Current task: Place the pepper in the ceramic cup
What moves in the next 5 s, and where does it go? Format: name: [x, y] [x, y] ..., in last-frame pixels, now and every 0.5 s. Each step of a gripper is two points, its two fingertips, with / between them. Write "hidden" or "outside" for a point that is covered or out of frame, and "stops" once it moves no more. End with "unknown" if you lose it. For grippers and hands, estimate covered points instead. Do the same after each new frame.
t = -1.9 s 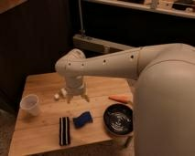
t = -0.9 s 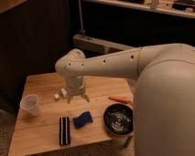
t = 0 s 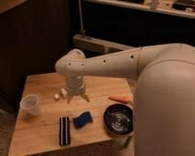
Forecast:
robot's right gripper: [69, 101]/[88, 99] [69, 101]/[88, 99] [82, 99]/[99, 95] [93, 99]/[107, 88] [95, 96]/[108, 85] [105, 82]/[114, 69] [108, 88]/[116, 76] [106, 96]/[113, 84] [105, 98]/[111, 85] [106, 99]/[112, 87] [106, 98]/[112, 88]

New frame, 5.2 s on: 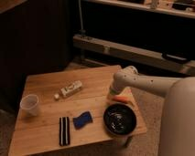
robot's right gripper: [107, 97]/[111, 90] [107, 98]/[111, 91] [107, 99]/[110, 92] [106, 101]/[111, 90] [106, 102]/[112, 88] [108, 102]/[114, 88] [110, 103]/[116, 89] [111, 104]/[115, 91] [112, 100]/[113, 96] [112, 100]/[113, 96] [110, 98]/[112, 94]

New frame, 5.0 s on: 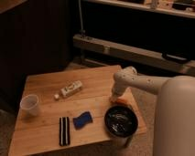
orange pepper: [120, 102] [117, 98] [99, 94] [81, 90] [64, 87] [47, 92] [31, 96] [19, 101] [16, 103] [14, 101] [17, 99]
robot's right gripper: [110, 98]/[112, 94] [107, 94]/[109, 90] [96, 84]/[98, 80] [74, 83]/[76, 79] [50, 87]/[51, 83] [29, 87]/[30, 83] [15, 93]/[15, 88] [5, 103]/[4, 98] [3, 106]/[2, 101] outside [6, 102]/[4, 97]

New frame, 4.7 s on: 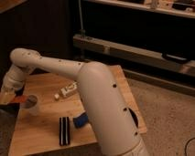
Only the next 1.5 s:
orange pepper: [14, 100] [19, 99] [24, 100] [26, 100]
robot's right gripper: [2, 104]/[0, 99] [8, 102]/[7, 97] [13, 104]/[11, 96] [16, 106]/[13, 93]

